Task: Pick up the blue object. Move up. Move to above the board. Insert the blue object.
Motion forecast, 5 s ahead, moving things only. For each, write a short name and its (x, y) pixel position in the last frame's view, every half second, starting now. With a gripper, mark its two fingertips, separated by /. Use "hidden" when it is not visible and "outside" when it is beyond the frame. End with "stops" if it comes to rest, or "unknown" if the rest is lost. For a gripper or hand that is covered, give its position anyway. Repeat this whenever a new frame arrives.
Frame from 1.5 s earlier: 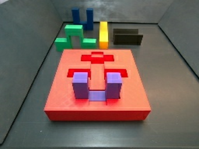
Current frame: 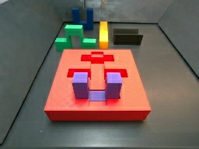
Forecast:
blue U-shaped block: (83, 19) (84, 19) (85, 19) (85, 18) (85, 18) (84, 17) (84, 7) hidden hidden hidden hidden
gripper: (101, 10)/(85, 8) (100, 14)/(84, 12) (97, 17)/(87, 16) (96, 16)/(89, 15) (96, 15)/(89, 14) (95, 15)/(88, 14) (95, 4)/(87, 3) outside outside outside outside

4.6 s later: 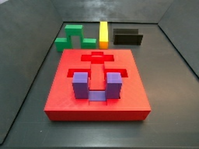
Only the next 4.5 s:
blue U-shaped block: hidden hidden (80, 0) (90, 7) (98, 23) (101, 35) (102, 40) (99, 43) (97, 44) (99, 45)
gripper: outside outside outside outside (120, 18)/(105, 17) (122, 33)/(108, 33) (120, 35)/(107, 35) (118, 39)/(105, 39) (114, 41)/(101, 40) (116, 41)/(104, 40)

